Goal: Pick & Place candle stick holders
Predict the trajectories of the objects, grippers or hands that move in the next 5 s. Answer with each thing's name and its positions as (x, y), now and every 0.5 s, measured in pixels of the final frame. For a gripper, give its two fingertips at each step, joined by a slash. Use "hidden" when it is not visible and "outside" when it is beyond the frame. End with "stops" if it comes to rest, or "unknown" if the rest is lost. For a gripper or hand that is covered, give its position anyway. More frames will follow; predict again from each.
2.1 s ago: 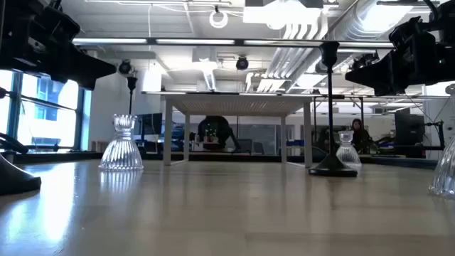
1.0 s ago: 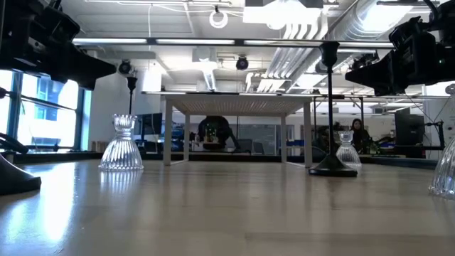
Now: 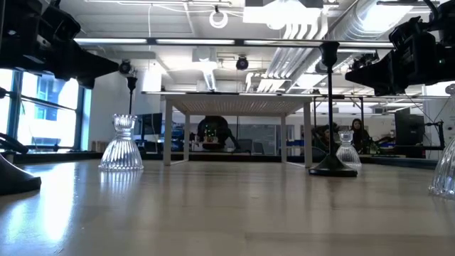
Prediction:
black candlestick holder: (331, 110) (331, 110) (331, 110) (331, 110) (331, 110) (331, 110) (331, 106) (325, 86) (291, 51) (277, 51) (266, 55)
robot's right gripper: (347, 78)/(346, 78) (346, 52)/(346, 53) (343, 44)/(343, 44) (360, 80)/(360, 80) (361, 83)/(356, 91) (329, 71)/(326, 79) (317, 69)/(316, 74) (309, 53)/(308, 56) outside outside (259, 35)/(261, 36)

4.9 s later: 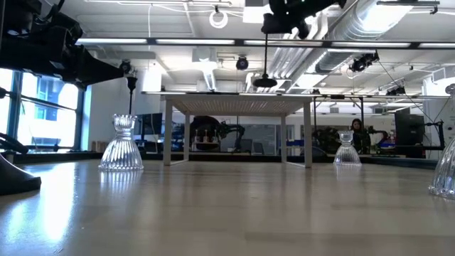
black candlestick holder: (266, 51) (265, 64) (265, 68) (266, 71) (265, 73) stops
robot's left gripper: (123, 74)/(123, 74) (123, 74)/(123, 74) (123, 74)/(123, 74) (123, 74)/(123, 74) (123, 75)/(123, 75) (123, 75)/(123, 75) (123, 75)/(123, 75) (123, 75)/(123, 75) (123, 69)/(123, 68) (116, 59)/(116, 59) (96, 33)/(96, 33)
robot's right gripper: (260, 30)/(262, 31) (258, 49)/(260, 50) (258, 49)/(260, 49) (258, 56)/(260, 57) (258, 57)/(261, 58) (259, 60)/(263, 62) (260, 59)/(264, 61) (273, 55)/(279, 58) (286, 65)/(286, 65) (301, 61)/(301, 61) (301, 55)/(301, 55)

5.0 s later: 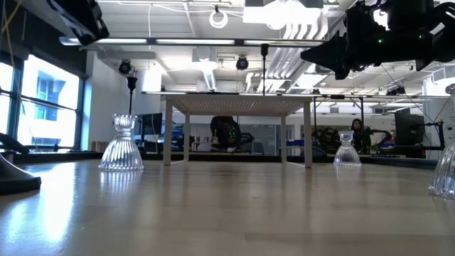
black candlestick holder: (2, 89) (2, 89) (2, 89) (2, 89) (2, 89) (10, 86) (47, 73) (84, 60) (146, 64) (187, 68) (195, 74)
robot's left gripper: (96, 33)/(96, 33) outside outside outside outside outside outside outside (155, 5)/outside (191, 18)/(191, 8) (203, 26)/(203, 17)

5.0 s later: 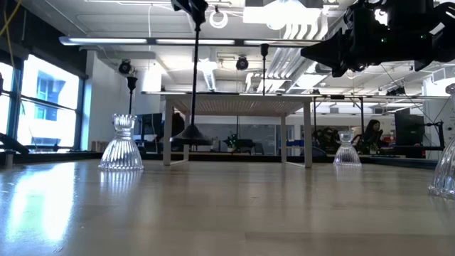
black candlestick holder: (195, 74) (212, 90) (213, 99) (214, 101) (214, 101) (214, 101) (214, 101) (214, 101) (214, 101) (217, 85) (221, 59)
robot's left gripper: (203, 26)/(203, 17) (213, 41)/(213, 34) (217, 47)/(218, 40) (214, 50)/(214, 39) (204, 25)/(205, 15) (193, 35)/(194, 33) (197, 71)/(198, 69) (204, 74)/(207, 63) (218, 72)/(222, 63) (222, 62)/(223, 60) (230, 29)/(231, 25)

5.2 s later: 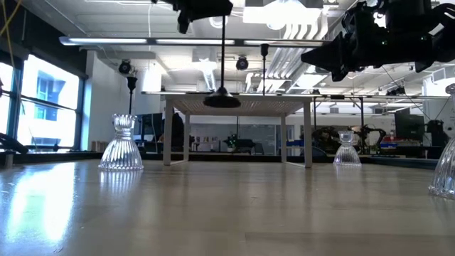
black candlestick holder: (223, 48) (232, 49) (241, 50) (230, 60) (230, 64) (235, 67) (234, 68) (234, 68) (229, 68) (232, 68) (233, 69)
robot's left gripper: (230, 13)/(232, 9) (225, 6)/(226, 2) (240, 28)/(242, 26) (235, 40)/(236, 38) (237, 49)/(239, 47) (236, 49)/(238, 47) (235, 51)/(237, 50) (234, 50)/(236, 48) (234, 50)/(236, 48) (233, 54)/(235, 52) (228, 57)/(234, 51)

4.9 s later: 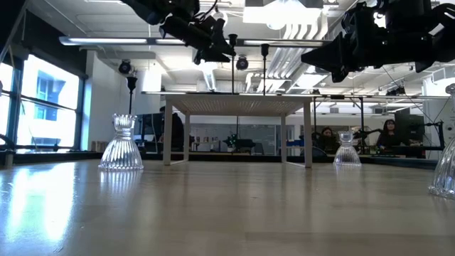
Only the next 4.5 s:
robot's left gripper: (229, 59)/(234, 53) (211, 40)/(216, 34) (192, 54)/(192, 54) (176, 69)/(177, 69) (138, 87)/(138, 87) (128, 70)/(129, 70) (121, 80)/(121, 80) (125, 90)/(131, 87) (132, 94)/(141, 92) (136, 93)/(138, 93)

